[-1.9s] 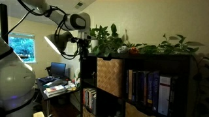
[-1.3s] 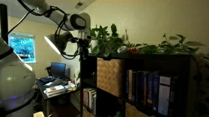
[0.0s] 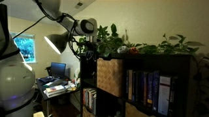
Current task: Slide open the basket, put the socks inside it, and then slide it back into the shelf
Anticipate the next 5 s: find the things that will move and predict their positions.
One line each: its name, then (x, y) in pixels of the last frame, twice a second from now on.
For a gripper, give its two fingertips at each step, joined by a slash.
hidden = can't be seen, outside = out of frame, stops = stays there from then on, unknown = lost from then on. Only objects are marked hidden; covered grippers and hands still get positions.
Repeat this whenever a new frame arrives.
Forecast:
gripper: (95, 65)/(89, 63) (98, 62)/(90, 61) (102, 61)/(94, 62) (105, 59)/(96, 62) (107, 59)/(98, 62) (108, 61)/(100, 64) (108, 62)/(100, 65) (106, 63)/(97, 64) (103, 63)/(94, 64) (103, 61)/(94, 62) (106, 54)/(97, 56)

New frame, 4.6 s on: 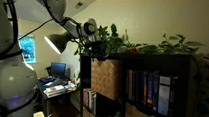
light grey sock: (123, 50) (123, 50) (123, 50) (123, 50) (123, 50) (122, 50) (116, 52) (110, 53) (106, 56) hidden hidden
gripper: (104, 60)/(94, 61) (107, 53)/(98, 55) (118, 47)/(110, 50) (124, 47)/(116, 51) (127, 46)/(119, 51) (127, 50)/(120, 53) (124, 50)/(121, 52) (114, 52)/(112, 53) (109, 58)/(107, 58) (111, 57)/(104, 59) (113, 50)/(104, 53)

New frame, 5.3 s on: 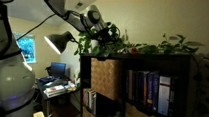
white and red patterned sock: (123, 51) (123, 51) (123, 51) (123, 51) (122, 50) (122, 50) (118, 51) (114, 52) (110, 53) hidden hidden
gripper: (116, 46)/(107, 50) (123, 45)/(114, 49) (126, 48)/(118, 51) (127, 50)/(119, 53) (126, 51)/(121, 53) (124, 52)/(122, 52) (122, 49)/(121, 50) (116, 50)/(115, 50) (111, 55)/(110, 56) (113, 56)/(108, 58) (116, 50)/(108, 53)

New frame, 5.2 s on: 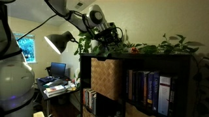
orange sock: (134, 50) (134, 50) (134, 50) (135, 51) (136, 51) (136, 51) (134, 51) (126, 50) (116, 53) (111, 56) (108, 58)
gripper: (119, 47)/(110, 51) (125, 45)/(116, 49) (130, 45)/(121, 49) (135, 49)/(126, 52) (137, 49)/(129, 53) (136, 50)/(132, 52) (133, 50)/(130, 51) (125, 49)/(122, 51) (114, 51)/(111, 52) (111, 56)/(108, 57) (112, 59)/(106, 61)

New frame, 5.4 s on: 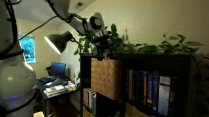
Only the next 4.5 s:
gripper: (113, 55)/(104, 57) (109, 53)/(101, 54) (103, 58)/(100, 58) (100, 61)/(99, 61) (101, 65)/(101, 65) (103, 65)/(103, 65) (106, 65)/(106, 65) (107, 65)/(107, 65) (105, 67)/(102, 67) (101, 64)/(94, 63)

